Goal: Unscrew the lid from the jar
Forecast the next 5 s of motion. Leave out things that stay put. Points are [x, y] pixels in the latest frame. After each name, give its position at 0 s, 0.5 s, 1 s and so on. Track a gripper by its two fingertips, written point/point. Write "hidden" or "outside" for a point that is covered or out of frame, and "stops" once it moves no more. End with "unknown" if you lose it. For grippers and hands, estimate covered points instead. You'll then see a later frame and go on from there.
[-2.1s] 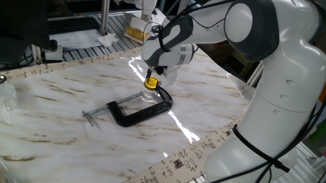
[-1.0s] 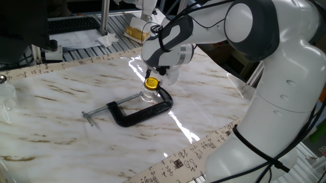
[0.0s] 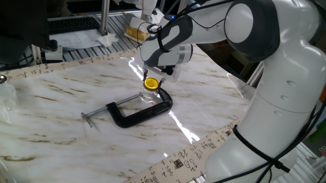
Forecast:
robot gripper: [144, 81]/[159, 87] [143, 82]/[159, 87] [143, 83]/[159, 86] [143, 84]/[159, 85] [143, 85]/[159, 84] [143, 87]/[158, 83] [143, 88]/[158, 83] [141, 89]/[159, 84] [141, 88]/[160, 83] [142, 85]/[161, 81] [142, 83]/[161, 82]

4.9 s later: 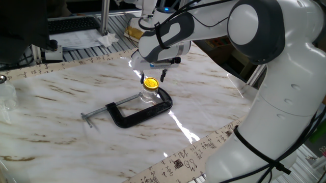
robot gripper: [142, 83]/[161, 82] [142, 82]/[162, 83] [143, 80]/[163, 85] [144, 79]/[162, 87] [145, 78]/[161, 88] [146, 77]/[161, 90] [147, 76]/[159, 91] [147, 75]/[157, 91] stops

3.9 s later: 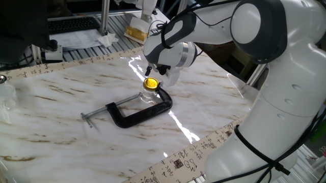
robot gripper: [147, 75]/[157, 91] [147, 76]/[157, 91] [147, 77]/[157, 90] [146, 77]/[157, 90] [146, 78]/[157, 90] [146, 79]/[156, 90] [146, 79]/[156, 89] [145, 80]/[156, 90] [143, 81]/[156, 89] [141, 82]/[156, 89] [139, 82]/[155, 88]

